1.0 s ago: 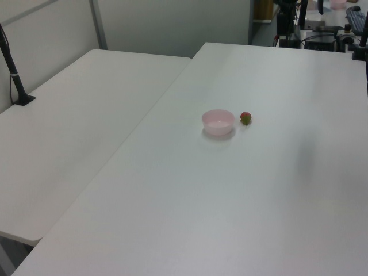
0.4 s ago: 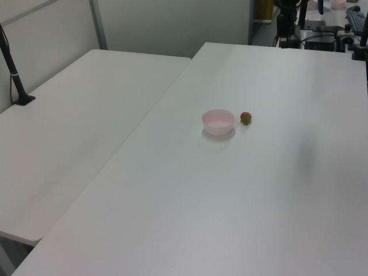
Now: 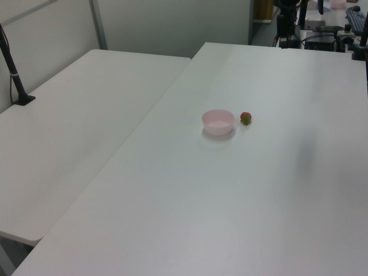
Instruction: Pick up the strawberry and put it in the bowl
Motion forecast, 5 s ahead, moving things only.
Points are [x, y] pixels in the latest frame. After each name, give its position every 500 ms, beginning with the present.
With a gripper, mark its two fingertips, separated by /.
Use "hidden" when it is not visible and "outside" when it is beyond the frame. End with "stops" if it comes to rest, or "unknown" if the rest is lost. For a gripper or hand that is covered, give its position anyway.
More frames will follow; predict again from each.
red strawberry: [246, 118] [246, 118] [246, 118] [246, 118] [246, 118] [246, 118] [244, 117] [243, 117] [243, 117] [242, 115] [239, 105]
gripper: [291, 35]/[285, 48] [287, 36]/[281, 49] [274, 47]/[277, 58] [257, 80]/[269, 90] [248, 102]/[265, 111] [240, 113]/[256, 121] [244, 115]/[253, 120] [243, 114]/[254, 120] [241, 114]/[253, 122] [240, 117]/[248, 123] [239, 103]/[245, 108]

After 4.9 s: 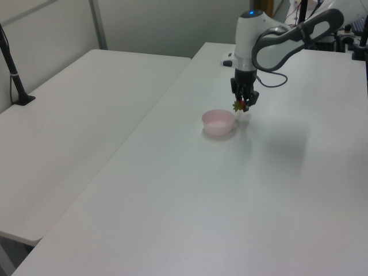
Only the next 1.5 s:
red strawberry: [241, 105] [230, 102] [221, 114] [221, 121]
gripper: [239, 107]/[246, 112] [229, 96]/[233, 103] [218, 113]/[218, 119] [217, 106]/[215, 118]

